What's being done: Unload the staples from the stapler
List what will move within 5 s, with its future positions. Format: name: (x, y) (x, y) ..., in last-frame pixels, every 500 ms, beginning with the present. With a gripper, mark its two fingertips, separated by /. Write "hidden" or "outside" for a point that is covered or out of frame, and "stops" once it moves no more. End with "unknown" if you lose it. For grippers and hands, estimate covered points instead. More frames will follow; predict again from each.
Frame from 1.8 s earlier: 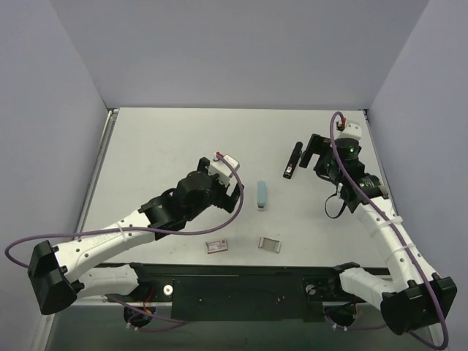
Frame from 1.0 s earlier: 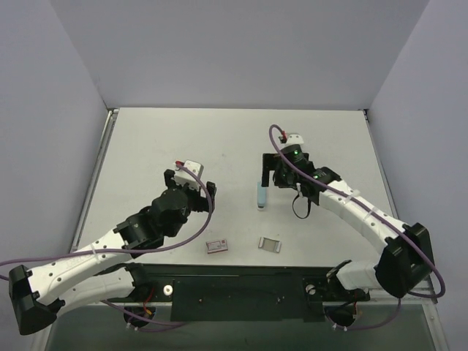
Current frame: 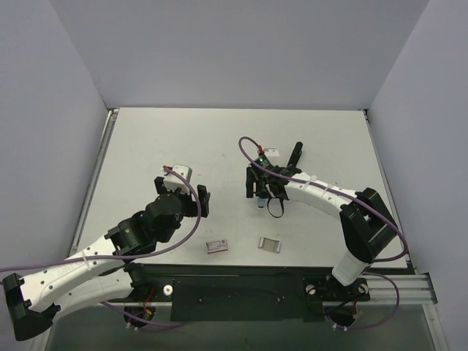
light blue stapler: (262, 195) (262, 195) (262, 195) (267, 199) (255, 221) (246, 246) (240, 264) (230, 262) (226, 260) (226, 258) (231, 244)
robot's left gripper: (182, 187)/(208, 193) (181, 188)/(207, 194) (181, 189)/(207, 195) (187, 192)/(212, 200) (208, 207)/(227, 223) (216, 224)/(226, 247) (222, 233)/(227, 258) (224, 238)/(226, 264) (225, 240)/(227, 263) (226, 250)/(226, 259) (227, 236)/(229, 245)
robot's right gripper: (252, 194)/(274, 193) (254, 197)/(268, 197) (258, 199)/(265, 198) (264, 202)/(272, 200) (256, 224)/(262, 219) (254, 251)/(256, 245) (247, 269)/(247, 261) (235, 265)/(235, 257) (233, 263)/(233, 255) (233, 260)/(233, 252) (251, 222)/(259, 209)

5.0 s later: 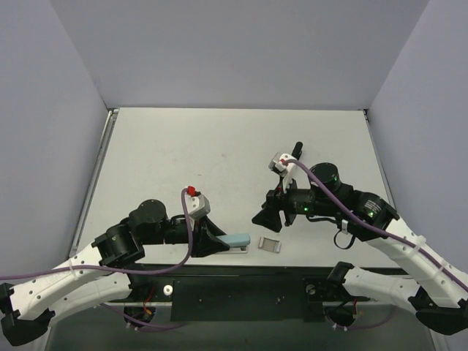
light blue stapler: (231, 243) (235, 208) (225, 179) (222, 177) (220, 177) (218, 176) (217, 177) (225, 185) (234, 194) (233, 213) (230, 223)
robot's left gripper: (227, 236)/(229, 245) (232, 209)/(237, 215) (215, 173)/(219, 172) (217, 177)/(218, 175) (215, 176)/(215, 175) (215, 176)/(215, 175) (214, 176)/(214, 175) (216, 184)/(217, 185) (221, 195)/(222, 201) (225, 202)/(224, 210) (225, 206)/(224, 216)
robot's right gripper: (252, 220)/(260, 207) (263, 188)/(278, 184) (265, 176)/(277, 178) (242, 178)/(250, 180) (230, 176)/(237, 178) (226, 173)/(230, 176) (225, 172)/(227, 174) (234, 175)/(237, 176) (244, 187)/(247, 188) (242, 204)/(245, 202) (234, 216)/(237, 213)

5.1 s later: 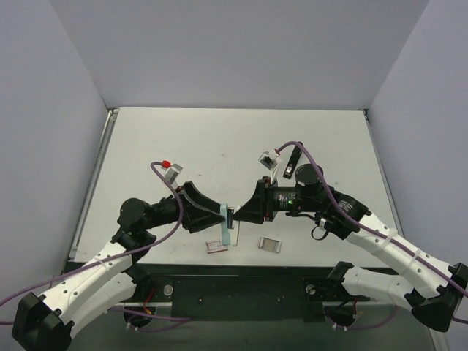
light blue stapler: (229, 224) (228, 224) (228, 225) (229, 229) (233, 241) (236, 248) (236, 251) (235, 252) (236, 253) (238, 251) (243, 235)
robot's left gripper: (226, 208)/(225, 217) (228, 210)/(227, 217) (228, 211)/(228, 215) (229, 213)/(229, 218) (235, 227)/(234, 234) (239, 235)/(239, 243) (240, 238)/(239, 247) (240, 240)/(239, 248) (240, 239)/(239, 248) (239, 237)/(238, 245) (243, 218)/(244, 227)
robot's right gripper: (233, 216)/(237, 213) (232, 216)/(235, 212) (233, 217)/(236, 213) (245, 227)/(251, 217) (253, 228)/(258, 214) (244, 232)/(246, 222) (243, 245)/(244, 234) (240, 247)/(240, 241) (241, 246)/(241, 242) (251, 252)/(252, 248) (251, 242)/(255, 230)

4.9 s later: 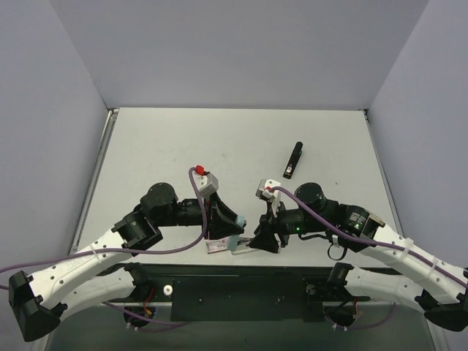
light blue stapler: (242, 238) (248, 219) (242, 196) (243, 192) (238, 190) (233, 188) (227, 187) (222, 183) stops
robot's left gripper: (242, 220)/(244, 229) (245, 202)/(250, 209) (238, 181)/(243, 186) (238, 179)/(244, 182) (235, 176)/(241, 180) (229, 170)/(235, 172) (224, 168)/(230, 169) (227, 161)/(233, 162) (228, 162)/(234, 163) (230, 163)/(236, 165) (232, 158)/(239, 160)
robot's right gripper: (250, 244)/(254, 233) (261, 206)/(269, 200) (265, 181)/(268, 180) (253, 176)/(255, 176) (246, 180)/(247, 180) (239, 187)/(241, 187) (230, 192)/(232, 191) (222, 192)/(224, 192) (222, 192)/(224, 191) (222, 190)/(223, 189) (220, 181)/(221, 181)

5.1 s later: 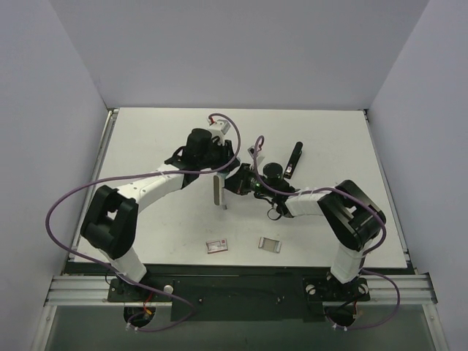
light blue stapler: (221, 182) (222, 182) (225, 179) (219, 184) (217, 195) (221, 202) (224, 203) (227, 203) (222, 186) (205, 163) (194, 154)
robot's left gripper: (232, 161)/(239, 163) (232, 161)/(239, 163) (231, 163)/(237, 165) (224, 171)/(230, 173) (219, 178)/(224, 181) (226, 186)/(230, 190) (233, 190)/(235, 196) (238, 190)/(241, 197) (230, 177)/(236, 182) (197, 144)/(206, 145) (186, 146)/(194, 146)
robot's right gripper: (219, 184)/(221, 183) (219, 183)/(221, 183) (226, 178)/(227, 177) (245, 177)/(246, 176) (244, 206)/(245, 205) (232, 216)/(233, 215) (229, 208)/(230, 207) (232, 210)/(232, 208) (256, 200)/(257, 198) (258, 206)/(259, 205) (256, 211)/(257, 210)

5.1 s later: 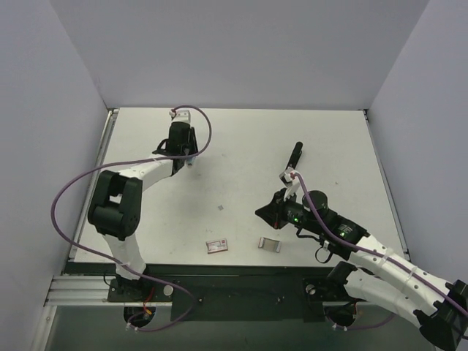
black stapler: (293, 160) (293, 160) (293, 160) (293, 160) (293, 160) (293, 160) (293, 160) (293, 160) (286, 163) (264, 172) (244, 179)
robot's left gripper: (186, 147)/(194, 146) (186, 145)/(193, 143) (184, 150)/(195, 148) (178, 154)/(198, 150) (203, 160)/(223, 158) (218, 196)/(238, 200) (222, 206)/(241, 212) (222, 209)/(241, 215) (218, 210)/(236, 216) (208, 212)/(227, 216) (187, 207)/(207, 209)
robot's right gripper: (255, 212)/(257, 211) (256, 215)/(258, 214) (255, 217)/(260, 214) (260, 201)/(275, 197) (281, 175)/(300, 179) (285, 160)/(302, 167) (283, 152)/(300, 159) (288, 159)/(300, 164) (288, 161)/(294, 163) (259, 170)/(265, 174) (242, 174)/(247, 178)

